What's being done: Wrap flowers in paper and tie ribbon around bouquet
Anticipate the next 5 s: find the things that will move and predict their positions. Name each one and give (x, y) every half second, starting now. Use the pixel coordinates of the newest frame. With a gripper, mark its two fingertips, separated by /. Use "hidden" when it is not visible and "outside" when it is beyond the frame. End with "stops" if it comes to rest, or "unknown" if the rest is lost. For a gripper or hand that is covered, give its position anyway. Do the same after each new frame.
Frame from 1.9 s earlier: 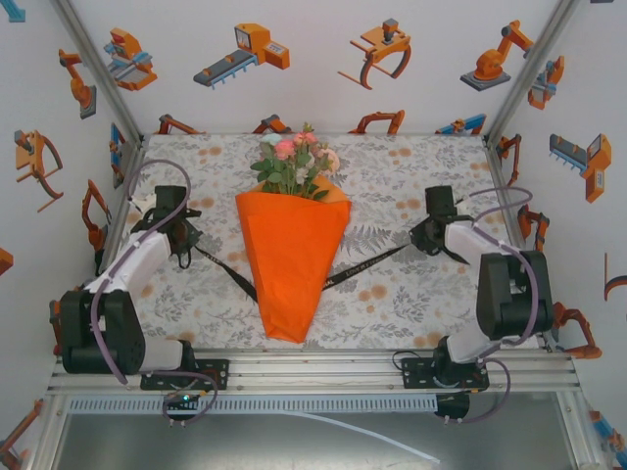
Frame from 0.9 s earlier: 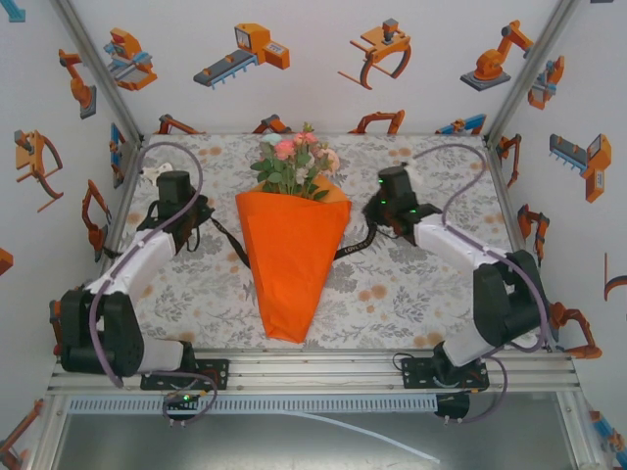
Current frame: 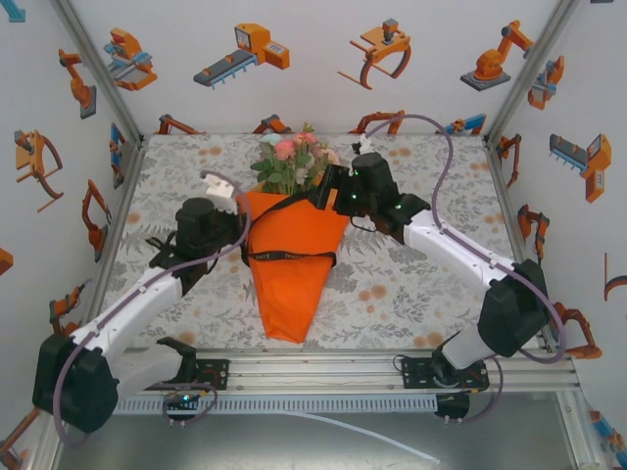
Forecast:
robot's left gripper: (246, 206)/(246, 206) (316, 217)/(329, 239) (282, 167)/(303, 190) (229, 214)/(250, 223) (221, 214)/(244, 222) (232, 206)/(255, 218) (274, 204)/(287, 218) (284, 212)/(284, 212) (284, 210)/(284, 210) (289, 213)/(289, 213) (304, 236)/(304, 236)
robot's right gripper: (319, 182)/(342, 189) (362, 203)/(382, 215) (357, 206)/(377, 214) (294, 219)/(312, 210) (289, 223)/(295, 217) (292, 203)/(292, 203) (294, 203)/(294, 203) (304, 213)/(319, 208) (316, 259)/(325, 246) (306, 252)/(306, 252) (310, 233)/(310, 233)

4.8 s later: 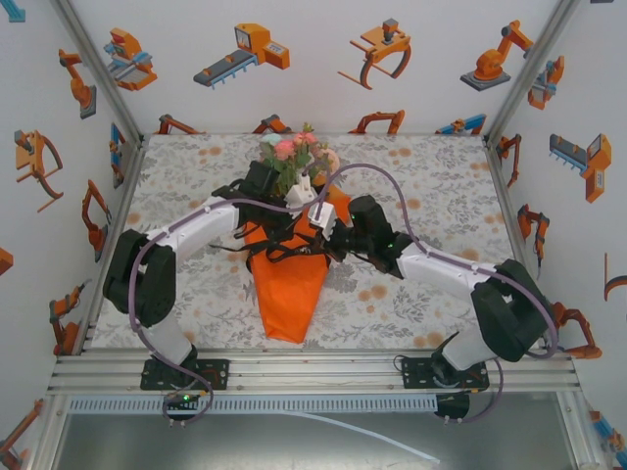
robot's left gripper: (301, 227)/(301, 227) (296, 245)/(296, 245) (300, 247)/(300, 247) (298, 246)/(298, 246) (299, 247)/(299, 247) (300, 245)/(300, 245) (312, 255)/(312, 255) (306, 255)/(306, 255) (303, 248)/(303, 248) stops
robot's right gripper: (307, 238)/(307, 238) (314, 230)/(314, 230) (313, 224)/(318, 217) (311, 220)/(315, 215) (310, 231)/(317, 221) (322, 241)/(329, 233) (337, 236)/(338, 235) (336, 230)/(339, 230) (339, 253)/(341, 254) (328, 256)/(332, 257) (349, 255)/(357, 259)

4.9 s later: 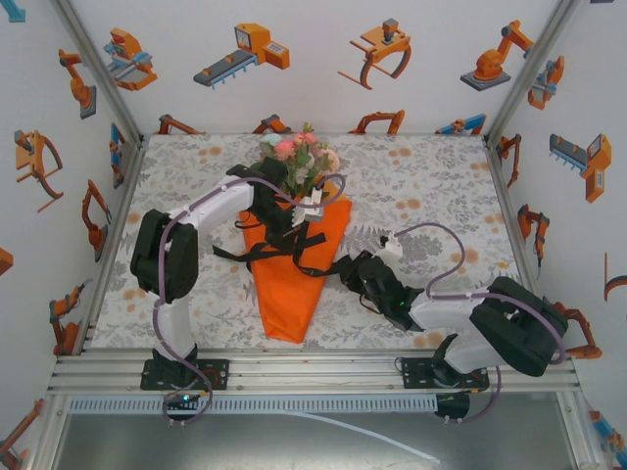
robot's left gripper: (303, 247)/(303, 247) (305, 246)/(305, 246) (314, 247)/(314, 247) (312, 245)/(311, 254) (314, 238)/(319, 259) (312, 232)/(326, 247) (319, 234)/(319, 234) (316, 227)/(316, 227) stops
robot's right gripper: (351, 256)/(357, 260) (346, 251)/(349, 252) (324, 226)/(324, 226) (321, 223)/(321, 223) (321, 222)/(321, 222) (325, 220)/(325, 220) (322, 221)/(328, 221) (316, 245)/(322, 245) (324, 232)/(334, 240) (324, 226)/(333, 235) (326, 228)/(326, 228)

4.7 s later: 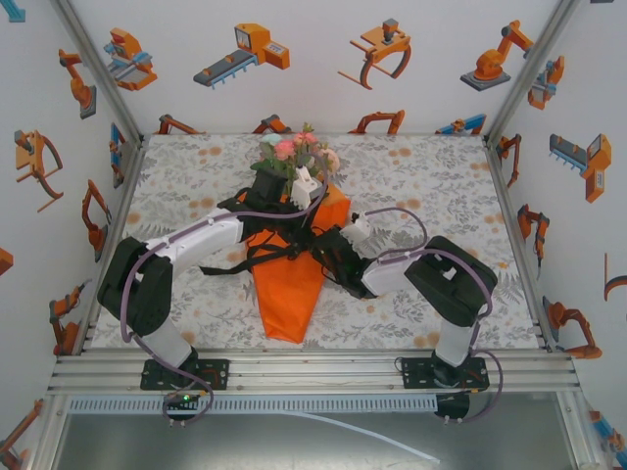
black printed ribbon: (276, 251) (278, 252) (288, 256) (292, 261) (291, 265) (290, 265) (288, 258) stops
robot's left gripper: (318, 225)/(318, 225) (311, 221)/(311, 221) (297, 230)/(297, 230) (299, 224)/(309, 234) (313, 202)/(327, 209) (315, 214)/(315, 214) (240, 164)/(240, 164) (194, 206)/(194, 206) (202, 211)/(202, 211) (207, 209)/(207, 209) (208, 209)/(208, 209)
robot's right gripper: (324, 230)/(327, 233) (320, 235)/(320, 235) (339, 243)/(339, 243) (353, 247)/(353, 247) (346, 255)/(346, 255) (348, 254)/(348, 254) (356, 248)/(356, 248) (353, 234)/(353, 234) (350, 228)/(366, 228) (348, 250)/(365, 254) (310, 242)/(321, 236)

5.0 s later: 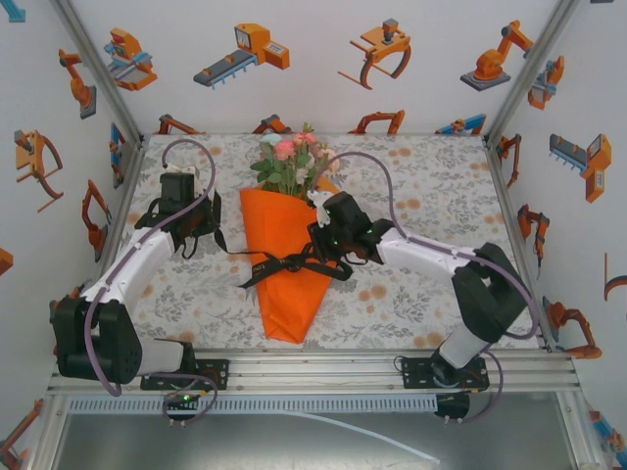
flower bouquet in orange paper: (296, 231) (296, 231) (296, 231) (307, 229) (319, 226) (328, 224) (328, 224) (328, 224) (327, 223) (324, 220) (312, 205)
black printed ribbon: (288, 260) (288, 261) (291, 254) (308, 256) (325, 259) (340, 260) (343, 259) (346, 258) (346, 252) (343, 244) (348, 241)
robot's left gripper: (208, 209)/(208, 209) (208, 208)/(208, 208) (161, 225)/(161, 225) (134, 261)/(134, 261) (116, 261)/(116, 261) (289, 230)/(299, 240) (302, 246)/(312, 265) (295, 250)/(306, 269) (310, 254)/(310, 255) (258, 239)/(258, 239) (208, 259)/(208, 259)
robot's right gripper: (311, 242)/(321, 236) (309, 242)/(310, 242) (401, 223)/(401, 223) (472, 235)/(472, 235) (490, 227)/(490, 227) (435, 197)/(452, 200) (383, 257)/(387, 244) (379, 248)/(379, 248) (376, 247)/(376, 247) (398, 212)/(398, 212) (434, 221)/(434, 221)

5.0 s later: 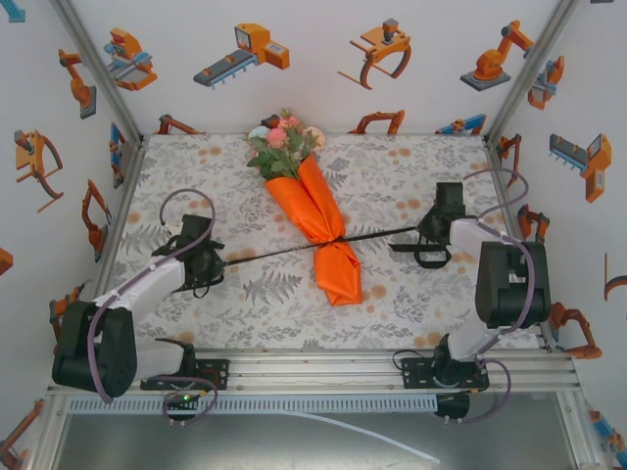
black printed ribbon: (348, 241) (343, 254) (338, 254) (340, 254) (333, 251) (322, 247) (312, 244) (312, 244) (312, 244) (318, 243) (343, 241)
robot's left gripper: (208, 259)/(208, 259) (193, 270)/(195, 267) (259, 230)/(282, 241) (294, 240)/(309, 261) (288, 238)/(288, 238) (240, 231)/(240, 231) (242, 231)/(257, 234) (240, 239)/(255, 246) (232, 256)/(232, 256) (247, 182)/(247, 182) (269, 170)/(269, 170)
robot's right gripper: (435, 221)/(435, 221) (452, 237)/(452, 237) (392, 211)/(409, 205) (363, 244)/(366, 237) (373, 227)/(373, 227) (392, 237)/(392, 237) (370, 232)/(370, 232) (371, 231)/(371, 231) (370, 229)/(370, 229) (363, 229)/(371, 230) (426, 213)/(444, 224)

